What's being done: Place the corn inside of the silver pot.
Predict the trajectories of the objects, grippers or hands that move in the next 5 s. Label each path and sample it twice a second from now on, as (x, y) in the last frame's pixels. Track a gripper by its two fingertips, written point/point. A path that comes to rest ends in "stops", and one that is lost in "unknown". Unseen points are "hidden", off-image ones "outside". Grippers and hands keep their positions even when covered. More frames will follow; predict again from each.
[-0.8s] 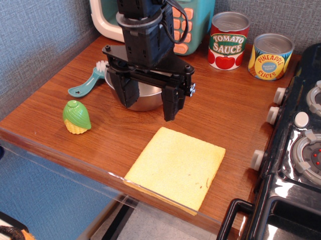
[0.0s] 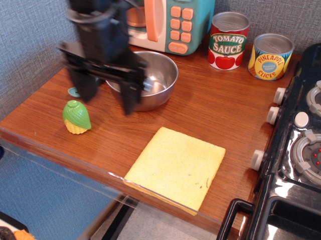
toy corn: (77, 118) (77, 118) (77, 118) (77, 118) (82, 106) (88, 91) (115, 68) (141, 65) (145, 78) (149, 83) (153, 84)
black robot gripper: (87, 101)/(128, 113) (49, 107)/(87, 118) (48, 110)/(84, 119) (53, 114)/(88, 122) (60, 103)/(93, 110) (68, 88)/(99, 94) (97, 67)/(126, 71) (124, 65)/(152, 69) (130, 74)/(159, 80) (122, 68)/(155, 74) (106, 65)/(143, 71)

